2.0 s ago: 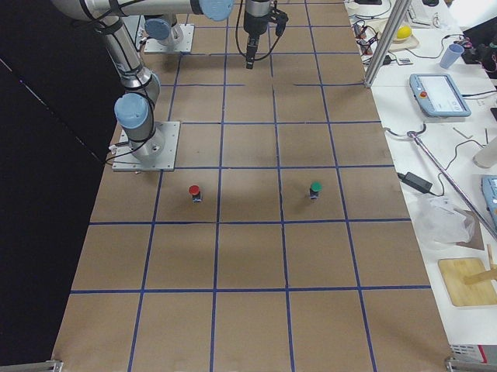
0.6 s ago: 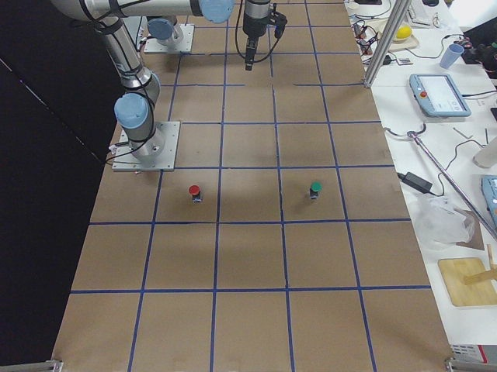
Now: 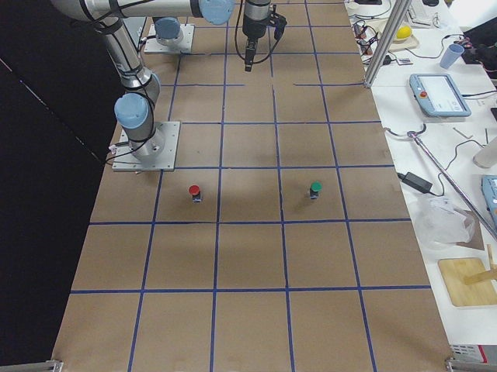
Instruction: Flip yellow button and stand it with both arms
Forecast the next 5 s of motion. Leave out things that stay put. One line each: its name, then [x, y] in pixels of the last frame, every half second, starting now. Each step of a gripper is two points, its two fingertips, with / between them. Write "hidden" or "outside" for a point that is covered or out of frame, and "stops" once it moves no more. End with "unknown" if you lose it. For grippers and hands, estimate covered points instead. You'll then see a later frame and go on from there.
robot's left gripper: outside outside outside outside/[253, 5] [258, 1]/[253, 8] [258, 4]/[253, 11] [258, 6]/[255, 10] [258, 5]/[256, 7] [262, 1]/[261, 3] [265, 9]/[264, 8] [266, 4]/outside
robot's right gripper: [251, 55]/[248, 71] [251, 55]/[248, 70] [251, 55]/[248, 71] [251, 56]/[248, 71] [252, 56]/[248, 71] [252, 57]/[248, 72] [252, 57]/[249, 72] [254, 56]/[249, 71] [261, 43]/[248, 59] [271, 35]/[252, 49] [277, 24]/[256, 37]

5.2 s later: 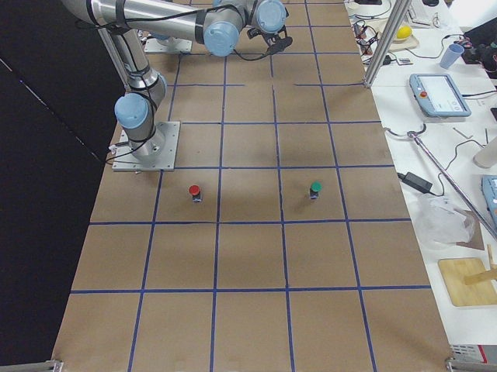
yellow push button: hidden hidden hidden hidden hidden hidden hidden hidden hidden [261, 83] [266, 124]
robot's left gripper: outside outside outside outside outside outside outside outside [270, 2]/outside outside/[275, 2] outside
robot's right gripper: [278, 20]/[257, 32] [278, 4]/[257, 16] outside/[254, 4] outside outside outside outside outside [279, 26]/[269, 32] [264, 73]/[259, 82] [271, 119]/[269, 127]

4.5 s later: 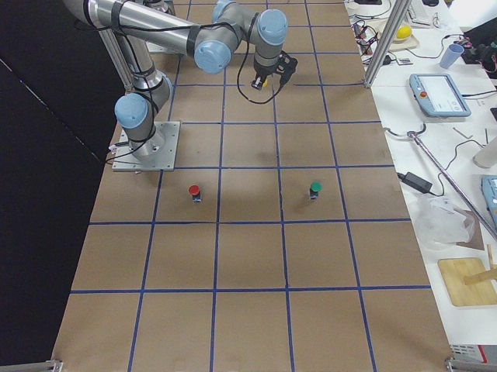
yellow push button: [261, 83] [267, 127] [273, 171] [271, 175] [269, 179] [267, 183] [266, 186] stops
robot's left gripper: outside/[274, 1] outside outside outside outside outside outside outside stops
robot's right gripper: [264, 76]/[259, 85] [271, 123]/[270, 131] [275, 164]/[277, 172] [272, 178]/[274, 185] [269, 178]/[271, 186] [268, 179]/[269, 186] [268, 179]/[269, 187] [268, 181]/[269, 189] [266, 180]/[267, 191] [262, 169]/[264, 185] [265, 151]/[266, 171]

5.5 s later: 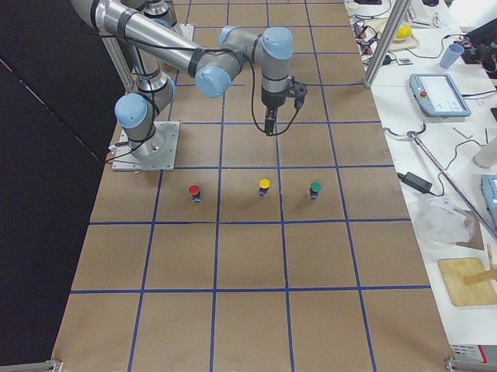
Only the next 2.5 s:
robot's right gripper: [273, 116]/[269, 135] [266, 69]/[263, 85] [255, 50]/[254, 65] [253, 53]/[251, 68] stops

